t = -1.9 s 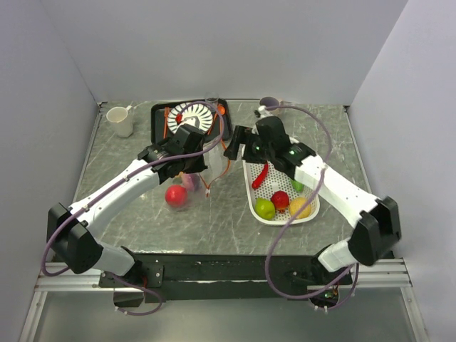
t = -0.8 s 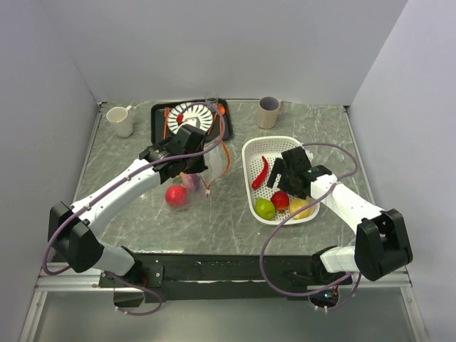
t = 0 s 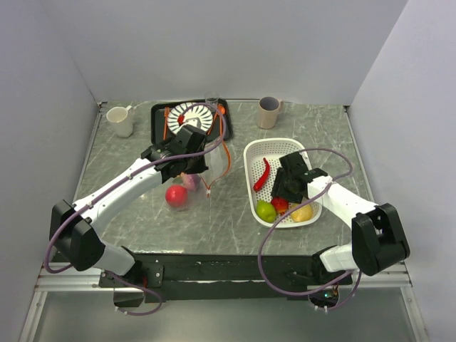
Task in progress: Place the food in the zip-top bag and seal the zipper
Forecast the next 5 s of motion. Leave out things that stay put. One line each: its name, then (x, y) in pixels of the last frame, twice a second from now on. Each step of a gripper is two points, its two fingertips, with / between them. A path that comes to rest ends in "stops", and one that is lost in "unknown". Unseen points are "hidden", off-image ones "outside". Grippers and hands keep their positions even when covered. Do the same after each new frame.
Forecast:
dark red pomegranate: (280, 204) (274, 187) (273, 187) (272, 186) (272, 186) (269, 176) (238, 151) (223, 159) (203, 170) (198, 170) (197, 170)
robot's right gripper: (274, 196)/(288, 200) (267, 178)/(284, 182) (265, 179)/(286, 183) (264, 183)/(283, 187) (265, 186)/(281, 189) (262, 174)/(278, 178) (232, 148)/(245, 151) (215, 160)/(229, 162) (216, 159)/(235, 160) (253, 163)/(277, 167) (261, 199)/(284, 202)

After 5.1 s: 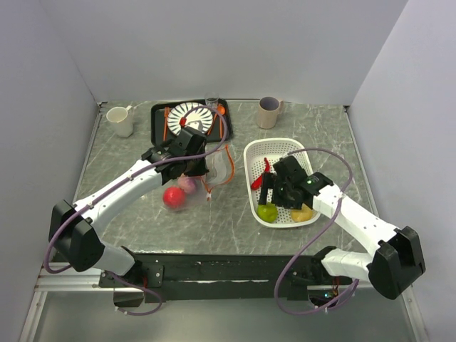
green pear: (267, 211) (267, 212) (266, 211) (269, 202) (269, 184) (270, 182) (271, 180) (257, 166) (230, 164) (228, 162) (232, 164)
robot's right gripper: (260, 202)/(284, 206) (257, 208)/(278, 211) (256, 210)/(278, 212) (262, 202)/(279, 204) (262, 181)/(279, 185) (261, 181)/(281, 185) (264, 180)/(280, 183) (248, 167)/(263, 170) (219, 166)/(233, 167) (221, 166)/(237, 166) (225, 169)/(241, 168)

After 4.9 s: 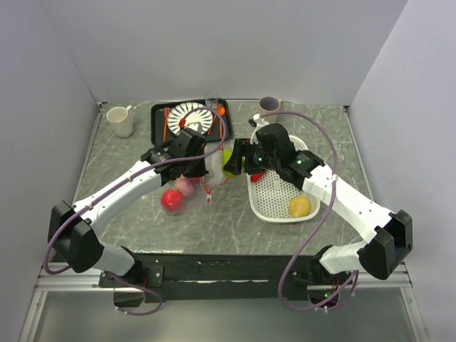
dark red pomegranate: (196, 173) (196, 173) (197, 174) (202, 175) (201, 177) (201, 178) (203, 179) stops
green pear: (233, 163) (228, 173) (222, 166) (218, 168) (210, 173) (209, 177) (206, 183) (204, 188) stops
green cucumber: hidden (298, 178) (298, 178) (298, 178) (298, 178) (297, 178) (296, 177) (294, 176) (289, 173) (283, 175) (275, 177)
robot's right gripper: (225, 168)/(241, 166) (220, 178)/(235, 176) (215, 170)/(230, 169) (209, 171)/(227, 168) (230, 156)/(254, 155) (277, 170)/(300, 176) (282, 174)/(304, 180) (284, 174)/(304, 178) (283, 174)/(294, 176) (278, 176)/(288, 179) (271, 179)/(281, 182)

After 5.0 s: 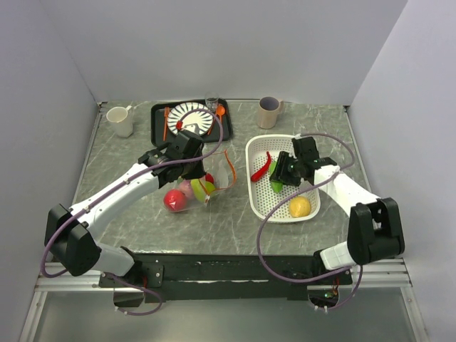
green cucumber: (275, 177) (263, 173) (245, 173) (236, 178) (231, 174) (223, 173) (216, 177) stops
robot's left gripper: (204, 172)/(204, 172) (204, 172)/(204, 172) (206, 174)/(206, 174) (210, 173)/(210, 173) (214, 175)/(214, 175) (214, 175)/(214, 175) (209, 171)/(209, 171) stops
robot's right gripper: (271, 179)/(281, 182) (263, 175)/(272, 177) (236, 178)/(245, 177) (233, 187)/(242, 185) (228, 179)/(238, 177) (218, 179)/(228, 177) (221, 168)/(240, 164) (267, 169)/(290, 173) (286, 191)/(310, 196) (287, 202)/(311, 206) (286, 206)/(306, 208)

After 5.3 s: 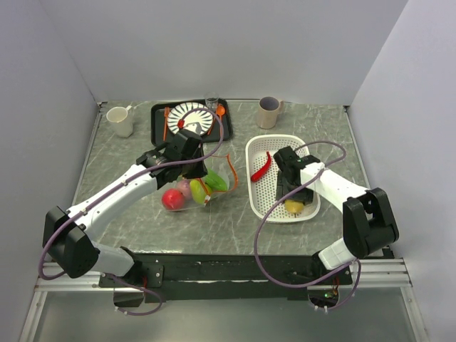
yellow potato: (294, 203) (288, 193) (281, 184) (278, 180) (276, 178) (270, 173) (244, 167) (223, 168) (214, 169) (204, 172) (196, 174)
robot's left gripper: (206, 171)/(206, 171) (206, 171)/(206, 171) (206, 171)/(206, 171) (206, 171)/(206, 171) (205, 172)/(205, 172) (205, 172)/(205, 172) (205, 172)/(205, 172) (206, 172)/(206, 172) (202, 170)/(202, 170) (195, 165)/(195, 165) (190, 164)/(190, 164)
robot's right gripper: (285, 202)/(305, 204) (282, 193)/(301, 195) (271, 180)/(289, 182) (267, 181)/(288, 182) (268, 179)/(286, 181) (263, 172)/(281, 176) (233, 172)/(249, 173) (214, 174)/(230, 174) (205, 171)/(221, 170) (201, 173)/(218, 171) (217, 158)/(240, 156)

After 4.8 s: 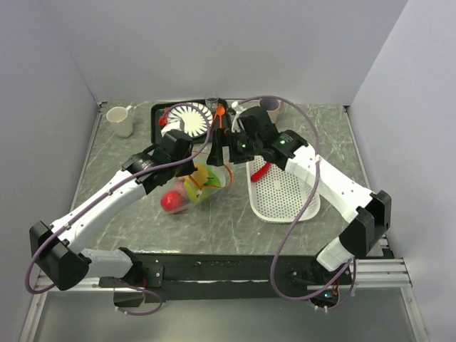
yellow potato: (197, 174) (195, 174) (195, 175) (196, 176) (197, 176) (198, 176) (200, 178) (201, 179) (202, 179) (207, 177) (210, 176)
red chili pepper: (261, 168) (261, 168) (261, 168) (262, 168) (263, 169) (264, 169) (259, 167) (244, 174) (233, 183) (226, 170) (224, 163)
robot's left gripper: (193, 164)/(193, 164) (190, 164)/(190, 164) (193, 164)/(193, 164) (194, 165)/(194, 165) (195, 165)/(195, 165) (196, 166)/(196, 166) (198, 166)/(198, 166) (200, 168)/(200, 168) (202, 168)/(202, 168) (206, 167)/(206, 167) (209, 166)/(209, 166)
robot's right gripper: (208, 161)/(229, 158) (257, 164)/(279, 170) (253, 166)/(273, 172) (255, 168)/(270, 172) (257, 174)/(268, 177) (265, 173)/(270, 175) (259, 174)/(264, 175) (243, 181)/(248, 179) (236, 192)/(240, 191) (227, 177)/(233, 176) (225, 170)/(231, 169)

